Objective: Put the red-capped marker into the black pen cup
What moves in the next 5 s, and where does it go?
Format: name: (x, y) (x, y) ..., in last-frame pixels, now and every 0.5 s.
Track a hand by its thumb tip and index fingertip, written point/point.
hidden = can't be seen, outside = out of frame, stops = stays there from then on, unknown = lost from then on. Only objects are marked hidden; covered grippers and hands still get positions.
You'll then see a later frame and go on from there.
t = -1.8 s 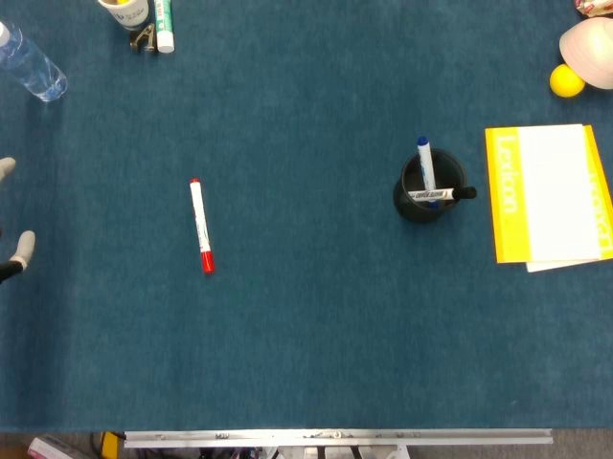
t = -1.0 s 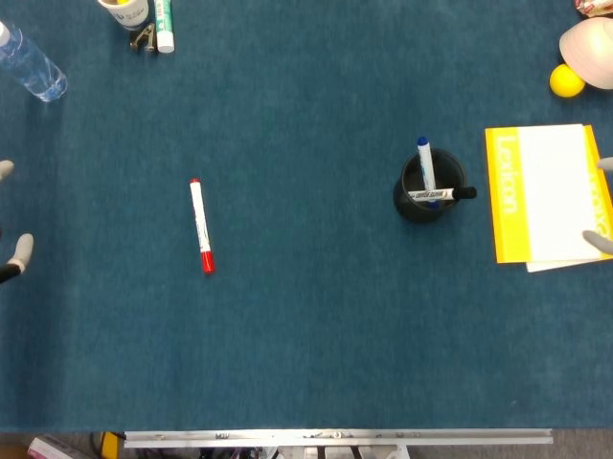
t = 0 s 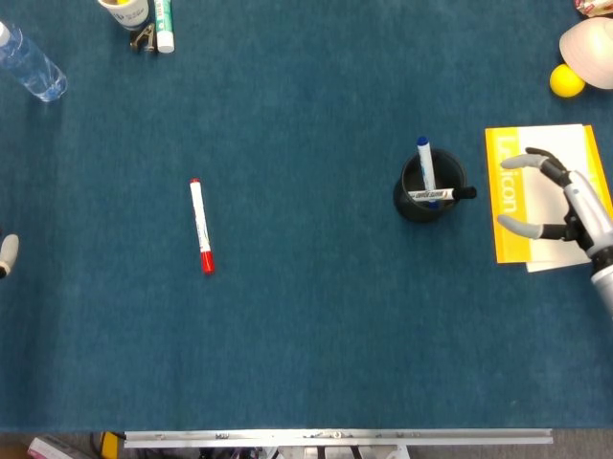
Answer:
black mesh pen cup: (429, 186) (429, 186) (429, 186) (428, 186) (424, 183) (428, 174) (471, 155) (543, 143) (569, 143) (579, 145) (588, 144)
blue-capped marker: (427, 172) (427, 172) (427, 172) (427, 172) (422, 171) (428, 163) (472, 144) (551, 130) (578, 130) (588, 131) (596, 129)
black-capped marker: (439, 194) (439, 194) (439, 194) (438, 194) (434, 191) (439, 182) (483, 166) (558, 158) (583, 159) (593, 161) (601, 160)
left robot hand: (12, 237)/(0, 167) (10, 236)/(0, 166) (6, 235)/(0, 166) (4, 236)/(0, 166) (4, 236)/(0, 166) (13, 229)/(6, 161) (46, 221)/(51, 168) (105, 230)/(125, 194) (148, 243)/(173, 220) (179, 255)/(205, 240) (196, 259)/(221, 248)
right robot hand: (500, 219)/(504, 164) (477, 222)/(483, 164) (453, 221)/(458, 158) (437, 217)/(442, 152) (424, 214)/(428, 148) (428, 206)/(430, 138) (471, 190)/(477, 114) (545, 183)/(561, 99) (569, 185)/(591, 97) (578, 187)/(603, 97) (585, 186)/(611, 97)

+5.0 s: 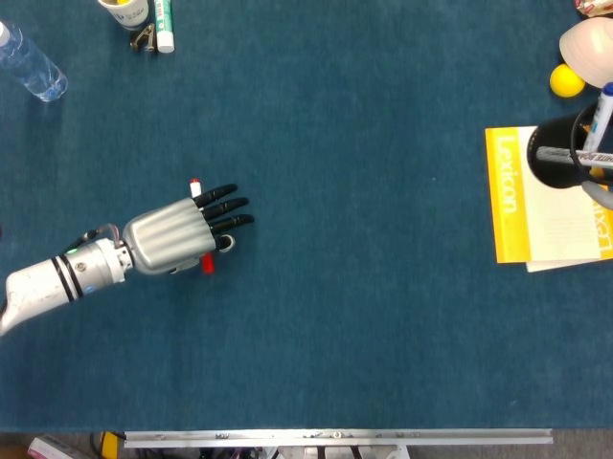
black mesh pen cup: (588, 144) (593, 144) (595, 144) (598, 143) (602, 144) (581, 149) (532, 159) (437, 174) (364, 190) (311, 194) (276, 193)
red-capped marker: (201, 226) (201, 226) (201, 226) (199, 226) (197, 228) (198, 229) (200, 225) (199, 208) (199, 196) (207, 202) (229, 210)
blue-capped marker: (596, 129) (601, 130) (603, 129) (606, 130) (610, 131) (587, 136) (533, 146) (435, 164) (357, 183) (302, 189) (267, 187)
black-capped marker: (601, 160) (606, 160) (608, 159) (610, 159) (611, 159) (592, 163) (545, 171) (451, 183) (375, 199) (321, 205) (285, 204)
left robot hand: (196, 259)/(221, 248) (194, 258)/(216, 249) (196, 259)/(214, 251) (198, 260)/(212, 253) (202, 262)/(213, 255) (205, 260)/(215, 252) (207, 254)/(216, 243) (205, 235)/(213, 218) (204, 220)/(208, 201) (209, 220)/(212, 200) (229, 227)/(233, 206)
right robot hand: (585, 186)/(611, 97) (589, 185)/(611, 97) (591, 184)/(611, 96) (594, 184)/(611, 96) (597, 184)/(611, 97) (577, 189)/(592, 103) (530, 197)/(543, 113) (440, 210)/(432, 131) (371, 225)/(352, 151) (320, 228)/(299, 158) (284, 226)/(266, 158)

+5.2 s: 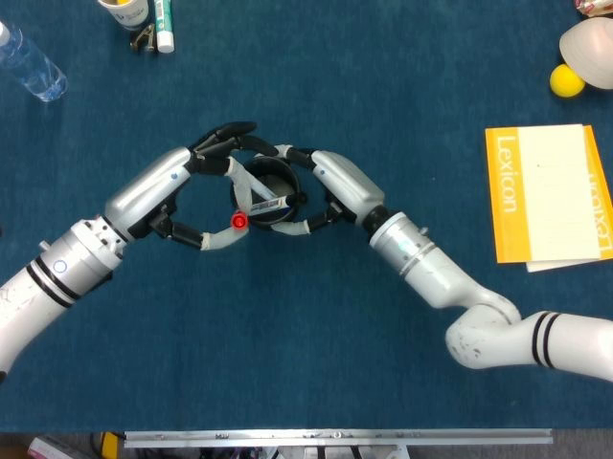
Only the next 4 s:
black mesh pen cup: (265, 193) (256, 194) (271, 199) (303, 200) (315, 206) (317, 212) stops
red-capped marker: (241, 212) (256, 212) (281, 206) (309, 213) (320, 219) (321, 226) stops
blue-capped marker: (257, 186) (248, 187) (275, 176) (296, 184) (308, 191) (307, 199) stops
black-capped marker: (274, 204) (265, 207) (286, 194) (315, 203) (326, 210) (327, 217) stops
left robot hand: (241, 229)/(245, 208) (255, 229)/(258, 209) (243, 219)/(268, 125) (225, 218)/(250, 126) (226, 225)/(252, 136) (223, 226)/(249, 138) (192, 211)/(212, 125) (115, 195)/(117, 112) (56, 198)/(41, 118)
right robot hand: (273, 226)/(256, 158) (264, 229)/(246, 159) (278, 230)/(267, 159) (309, 231)/(298, 164) (323, 239)/(310, 163) (343, 250)/(324, 159) (409, 233)/(388, 156) (513, 195)/(499, 142) (576, 181)/(568, 129)

